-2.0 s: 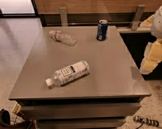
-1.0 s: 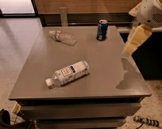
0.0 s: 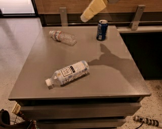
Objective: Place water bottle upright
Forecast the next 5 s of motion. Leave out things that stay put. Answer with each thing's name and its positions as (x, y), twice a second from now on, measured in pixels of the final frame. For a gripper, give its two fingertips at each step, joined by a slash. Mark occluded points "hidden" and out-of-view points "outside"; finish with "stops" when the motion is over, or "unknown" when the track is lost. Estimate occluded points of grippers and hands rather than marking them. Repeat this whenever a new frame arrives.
robot gripper: (84, 19)/(94, 0) (72, 18)/(83, 0) (66, 18)/(77, 0) (64, 20)/(75, 1) (54, 32)/(63, 16) (52, 36)/(59, 23) (53, 36)/(60, 24) (57, 38)/(62, 26) (58, 39)/(63, 26) (55, 42)/(61, 30) (57, 44)/(63, 32)

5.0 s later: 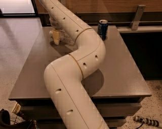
clear water bottle: (64, 38) (64, 37) (64, 36) (64, 36) (69, 34) (76, 31) (78, 25) (76, 20) (75, 17) (73, 16) (68, 18)
robot gripper: (57, 44)/(63, 32) (58, 42)/(63, 32) (60, 40)/(63, 33) (60, 40)/(63, 33) (65, 38)/(68, 31) (70, 34)/(74, 27) (73, 29)/(77, 21) (71, 23)/(75, 17) (69, 21)/(73, 14) (67, 20)/(70, 13) (62, 20)/(64, 14)

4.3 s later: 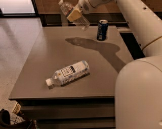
clear water bottle: (75, 16) (70, 17) (64, 19) (59, 20) (59, 24) (60, 28) (60, 28) (60, 28) (60, 28) (62, 27) (64, 27)
robot gripper: (69, 19)/(72, 13) (63, 20)/(66, 14) (58, 21)/(61, 15) (53, 21)/(55, 16) (53, 24)/(55, 20) (54, 28)/(57, 24) (54, 29)/(58, 23) (54, 29)/(58, 22) (55, 30)/(59, 22) (56, 29)/(60, 21) (58, 27)/(61, 21)

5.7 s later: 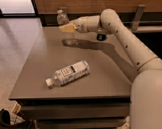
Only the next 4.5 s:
clear water bottle: (66, 28) (65, 29) (65, 29) (65, 30) (67, 29) (72, 30) (74, 31) (77, 32) stops
robot gripper: (60, 29)/(63, 23) (60, 30)/(62, 25) (59, 30)/(62, 25) (59, 31)/(62, 25) (62, 30)/(65, 24) (66, 31)/(70, 24) (69, 32)/(72, 25) (71, 34)/(75, 27) (72, 35)/(76, 28) (71, 35)/(77, 28)

